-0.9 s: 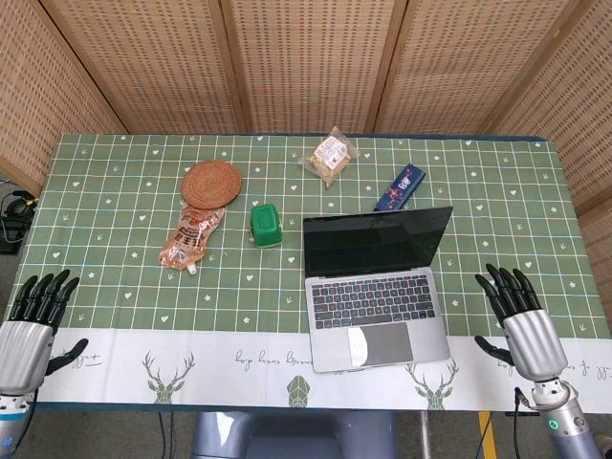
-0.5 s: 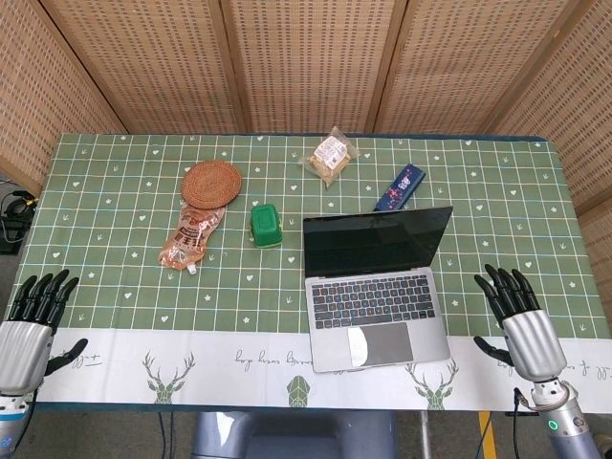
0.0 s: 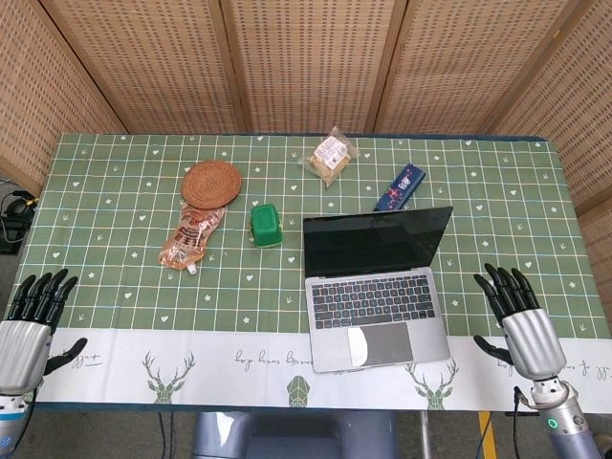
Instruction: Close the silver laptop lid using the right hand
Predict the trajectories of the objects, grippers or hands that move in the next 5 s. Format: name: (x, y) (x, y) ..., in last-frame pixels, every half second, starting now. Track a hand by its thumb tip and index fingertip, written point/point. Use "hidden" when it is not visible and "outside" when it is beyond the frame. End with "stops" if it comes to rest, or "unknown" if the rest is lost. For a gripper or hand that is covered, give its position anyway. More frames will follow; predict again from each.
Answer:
silver laptop: (375, 289) (375, 289) (375, 289) (375, 289) (375, 289) (378, 298) (380, 306) (381, 316) (382, 320) stops
left hand: (85, 340)/(76, 278) (83, 338)/(73, 274) (86, 336)/(76, 273) (85, 333)/(76, 270) (88, 335)/(80, 272) (89, 337)/(82, 273) (90, 339)/(85, 276) (91, 342)/(87, 279) (93, 345)/(88, 282) stops
right hand: (475, 338)/(475, 275) (450, 303)/(447, 247) (398, 226)/(389, 208) (363, 193)/(369, 173) (373, 203)/(377, 186) (381, 214)/(387, 198) (387, 226)/(393, 212) (387, 244)/(394, 234) (388, 266)/(395, 257) (382, 291)/(389, 279) (377, 302)/(382, 295)

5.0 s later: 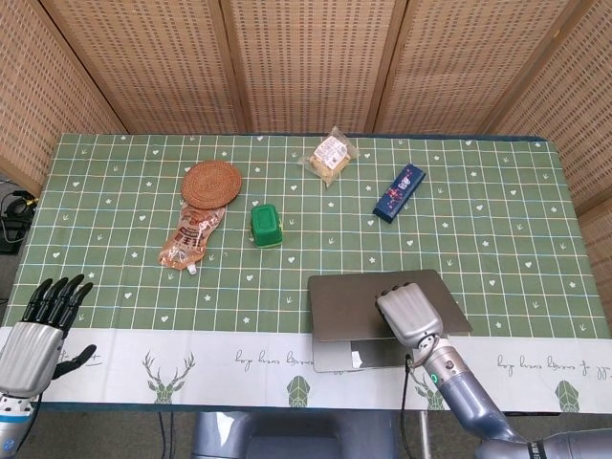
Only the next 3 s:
right hand: (377, 302)/(382, 295) (377, 312)/(382, 303) (379, 319)/(383, 310) (378, 323)/(382, 314) (377, 324)/(381, 315) (388, 330)/(374, 293) (436, 328)/(424, 268)

